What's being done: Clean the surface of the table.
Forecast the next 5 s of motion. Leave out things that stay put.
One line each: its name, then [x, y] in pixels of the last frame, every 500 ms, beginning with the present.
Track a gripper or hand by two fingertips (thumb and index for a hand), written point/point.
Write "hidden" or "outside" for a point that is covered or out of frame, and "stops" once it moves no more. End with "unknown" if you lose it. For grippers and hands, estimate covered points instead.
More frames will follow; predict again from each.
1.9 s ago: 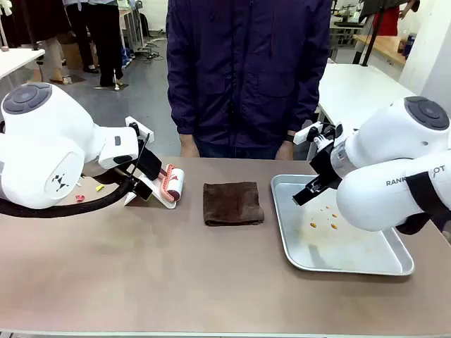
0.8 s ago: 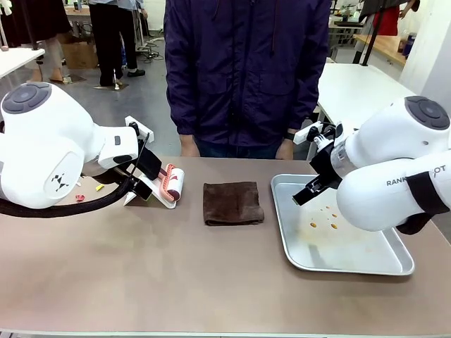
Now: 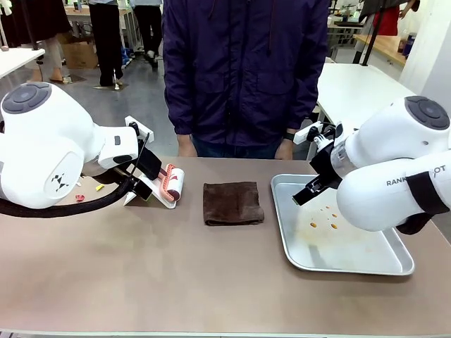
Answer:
robot's left gripper: [147, 199]/[122, 183] [147, 199]/[123, 183] [132, 219]/[111, 208] [88, 172]/[77, 182] outside/[15, 166] [22, 129]/[36, 161] [37, 127]/[48, 160] [34, 124]/[44, 156] [63, 116]/[62, 144] [105, 123]/[93, 147] [129, 139]/[111, 159]
robot's right gripper: [318, 184]/[295, 200] [318, 184]/[295, 200] [314, 197]/[294, 210] [347, 198]/[331, 192] [402, 184]/[408, 153] [439, 202]/outside [437, 203]/[450, 171] [427, 203]/[435, 171] [366, 177]/[357, 152] [297, 167]/[279, 141] [254, 191]/[231, 169]

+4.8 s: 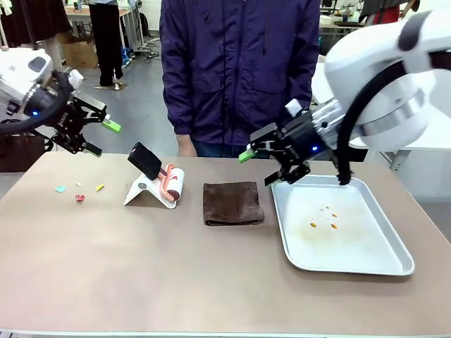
robot's left gripper: [120, 133]/[103, 154] [140, 148]/[120, 168] [140, 148]/[120, 168] [141, 150]/[121, 169] [153, 146]/[133, 165] [157, 149]/[136, 167] [153, 152]/[132, 171] [163, 153]/[142, 171] [155, 154]/[134, 172] [153, 153]/[131, 171] [141, 164]/[136, 167]
robot's right gripper: [263, 183]/[241, 160] [252, 194]/[229, 172] [253, 194]/[229, 172] [267, 202]/[239, 185] [260, 193]/[232, 179] [257, 194]/[228, 186] [258, 196]/[229, 189] [261, 197]/[232, 194] [260, 199]/[231, 196] [260, 200]/[231, 198] [249, 205]/[243, 205]

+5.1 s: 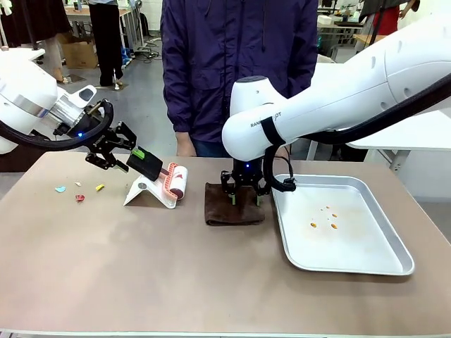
lint roller with black handle: [160, 173] [160, 170] [160, 167] [161, 163] [151, 155] [115, 150] [64, 146] [25, 158] [14, 161] stops
brown cloth: [233, 204] [234, 204] [234, 204] [234, 203] [240, 191] [256, 181] [277, 174] [335, 171] [368, 172] [377, 173] [377, 173]
robot's left gripper: [144, 158]/[129, 171] [143, 158]/[138, 163] [141, 153]/[137, 157] [143, 151]/[139, 156] [134, 141]/[131, 147] [91, 130]/[92, 138] [36, 128]/[39, 137] outside outside stops
robot's right gripper: [256, 204]/[235, 203] [247, 204]/[240, 203] [246, 204]/[242, 203] [246, 203]/[243, 203] [248, 189]/[245, 187] [238, 146]/[236, 142] [269, 156]/[270, 152] [336, 161]/[338, 157] [387, 164]/[389, 159] stops

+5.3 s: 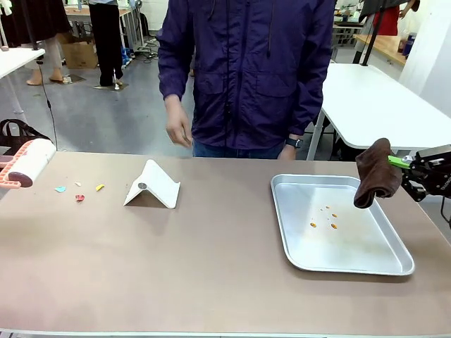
lint roller with black handle: [13, 162] [13, 162] [13, 162] [19, 168] [26, 176] [22, 184] [20, 185] [24, 183] [43, 183] [68, 181] [71, 180]
red paper scrap: [80, 198] [80, 198] [80, 198] [80, 198] [80, 198] [80, 198] [80, 198] [80, 198] [83, 195] [93, 187] [93, 185]
hand on the left: [190, 142]/[189, 147] [131, 137]/[102, 146] [131, 139]/[102, 148] [132, 140]/[104, 148] [132, 140]/[105, 149] [133, 141]/[106, 150] [134, 142]/[108, 151] [134, 142]/[108, 150] [152, 144]/[143, 151] [168, 158]/[163, 169] [179, 161]/[174, 172]
hand on the right: [278, 165]/[282, 175] [277, 165]/[281, 175] [276, 164]/[280, 175] [276, 164]/[280, 175] [276, 164]/[280, 175] [275, 164]/[280, 175] [275, 164]/[279, 175] [274, 164]/[278, 175] [271, 164]/[275, 174] [264, 163]/[268, 174] [265, 163]/[269, 174]
robot's left gripper: outside outside outside outside outside outside outside outside [12, 173]/[9, 179] [40, 176]/[37, 182] [56, 173]/[53, 178]

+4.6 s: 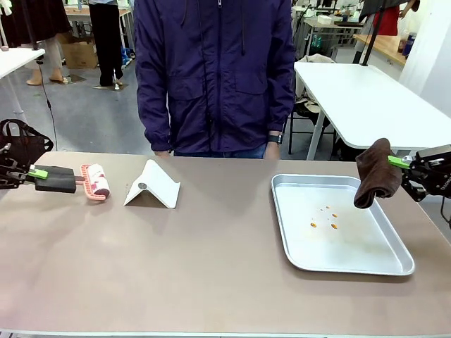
lint roller with black handle: [73, 181] [70, 180] [67, 179] [64, 179] [53, 177] [30, 168] [14, 174] [2, 181] [4, 184] stops
brown cloth: [377, 173] [377, 173] [377, 173] [377, 173] [377, 173] [377, 173] [377, 173] [377, 173] [377, 173] [375, 173] [368, 176]
blue paper scrap: hidden hidden hidden hidden hidden [64, 167] [30, 170] [3, 175] [5, 181] stops
red paper scrap: [94, 186] [92, 184] [90, 183] [87, 182] [80, 183] hidden hidden hidden hidden hidden hidden
yellow paper scrap: hidden hidden hidden hidden hidden [70, 160] hidden hidden [1, 201] stops
hand on the left: [171, 161]/[167, 173] [181, 161]/[176, 172] [190, 161]/[185, 172] [198, 160]/[193, 171] [203, 157]/[197, 169] [204, 156]/[198, 167] [204, 158]/[198, 169] [204, 160]/[198, 170] stops
hand on the right: [263, 163]/[267, 174] [266, 163]/[270, 174] [269, 163]/[273, 173] [272, 163]/[276, 173] [274, 163]/[278, 173] [278, 163]/[282, 174] stops
robot's left gripper: [44, 178]/[41, 183] [56, 172]/[54, 177] [50, 167]/[48, 173] [37, 172]/[35, 178] [30, 173]/[27, 179] outside outside outside outside stops

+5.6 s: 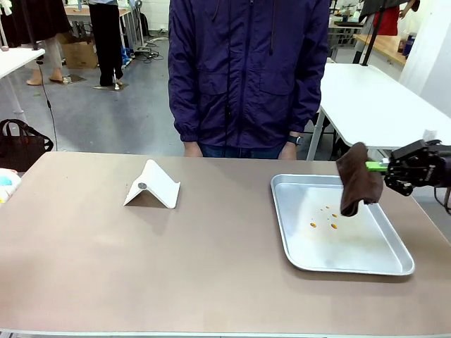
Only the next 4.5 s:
brown cloth: [359, 179] [364, 197] [369, 215] [356, 218] [331, 217] [316, 216] [311, 218] [314, 218] [325, 217] [339, 216]
robot's right gripper: [366, 171]/[367, 167] [369, 191]/[367, 188] [375, 205]/[372, 204] [357, 208]/[354, 206] [326, 207]/[324, 205] [303, 208]/[300, 206] [305, 217]/[303, 216] [314, 218]/[311, 216] [326, 217]/[323, 216] [342, 217]/[339, 215]

